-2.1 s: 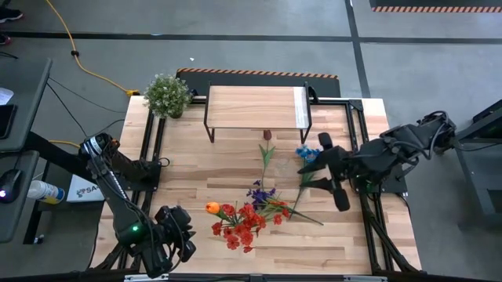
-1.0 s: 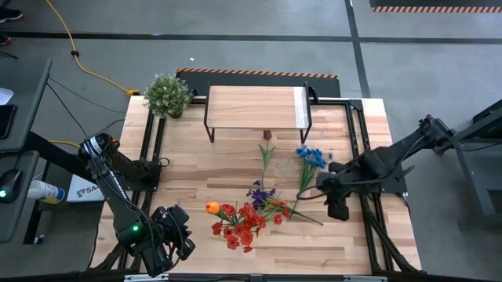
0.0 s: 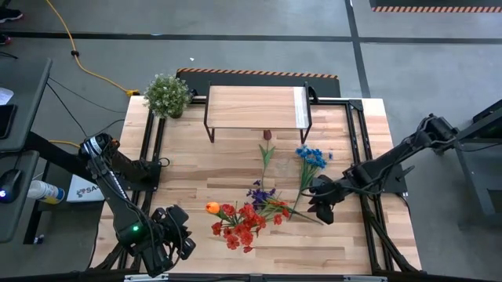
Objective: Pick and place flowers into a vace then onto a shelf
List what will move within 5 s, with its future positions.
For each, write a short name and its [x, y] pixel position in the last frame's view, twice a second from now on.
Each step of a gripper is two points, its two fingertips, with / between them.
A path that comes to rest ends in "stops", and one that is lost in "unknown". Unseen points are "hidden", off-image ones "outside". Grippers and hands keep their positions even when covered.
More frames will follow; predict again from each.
purple flower bunch: [270, 202] [269, 202] [269, 202] [268, 201] [272, 201] [275, 201] [289, 187] [298, 179] [301, 162] [316, 126] [321, 98]
robot's right gripper: [307, 211]/[308, 205] [307, 217]/[307, 210] [302, 218]/[302, 212] [294, 215]/[294, 208] [295, 210]/[295, 209] [304, 205]/[304, 205] [318, 193]/[318, 193] [327, 189]/[328, 189] [329, 183]/[329, 182] [318, 155]/[318, 155] [314, 130]/[314, 130]

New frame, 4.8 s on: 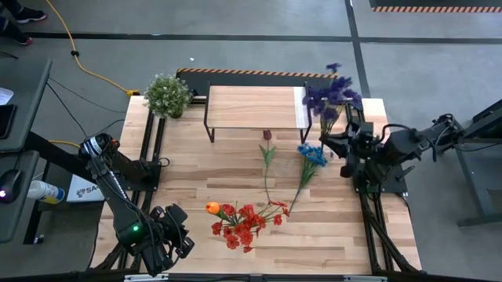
purple flower bunch: [330, 101] [307, 93] [285, 96] [286, 102] [288, 107] [290, 108] [285, 113] [279, 118] [277, 124] [277, 128] [277, 129]
robot's right gripper: [319, 137]/[319, 137] [299, 125]/[299, 125] [285, 125]/[285, 125] [280, 129]/[280, 129] [283, 135]/[283, 135] [284, 135]/[284, 135] [281, 137]/[281, 137] [278, 140]/[278, 140] [277, 146]/[277, 146] [280, 148]/[280, 148] [281, 149]/[281, 148]

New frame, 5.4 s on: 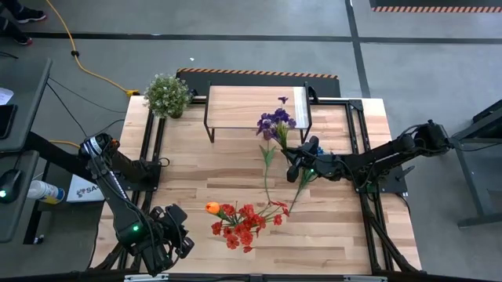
purple flower bunch: [278, 129] [280, 133] [285, 142] stops
robot's right gripper: [280, 150]/[282, 148] [279, 152]/[282, 148] [278, 155]/[283, 149] [277, 158]/[281, 151] [282, 157]/[287, 148] [292, 166]/[295, 155] [308, 184]/[307, 175] [313, 194]/[312, 188] [313, 192]/[314, 189] [309, 183]/[313, 182] [320, 177]/[328, 175]

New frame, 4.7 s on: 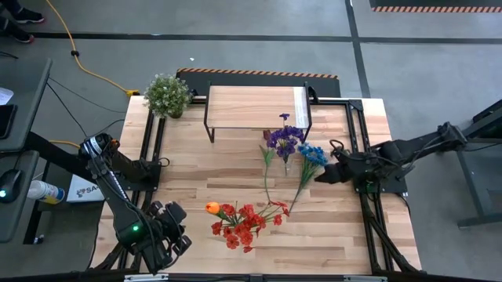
robot's right gripper: [314, 180]/[320, 179] [317, 179]/[326, 177] [311, 180]/[322, 180] [309, 180]/[320, 181] [303, 185]/[313, 187] [300, 184]/[310, 186] [299, 186]/[309, 187] [295, 186]/[305, 187] stops

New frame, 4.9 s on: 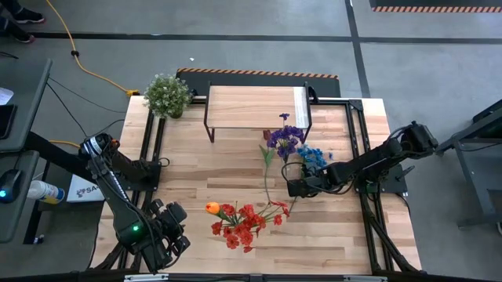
blue flower bunch: [310, 168] [310, 167] [310, 167] [306, 166] [303, 166] [309, 166] [322, 165] [322, 158] [318, 149] [326, 125] [366, 85]
robot's right gripper: [292, 189]/[302, 188] [294, 189]/[304, 189] [295, 189]/[303, 189] [296, 189]/[300, 189] [299, 191]/[299, 191] [307, 194]/[307, 194] [325, 189]/[325, 189] [326, 185]/[327, 185] [322, 177]/[322, 177] [321, 157]/[321, 157] [344, 121]/[344, 121]

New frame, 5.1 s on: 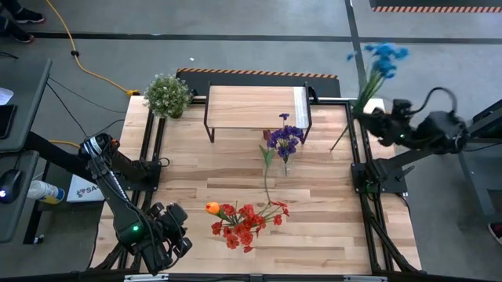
blue flower bunch: [375, 76] [352, 82] [345, 92] [349, 105] [352, 118] [354, 124] [344, 117] [345, 120] [333, 116] [323, 115] [318, 117]
robot's right gripper: [350, 114]/[350, 114] [336, 113]/[336, 112] [324, 123]/[324, 123] [336, 134]/[336, 133] [339, 140]/[339, 140] [336, 143]/[337, 143] [330, 139]/[330, 138] [325, 144]/[326, 144] [313, 141]/[314, 141] [304, 139]/[304, 139] [300, 140]/[301, 139]

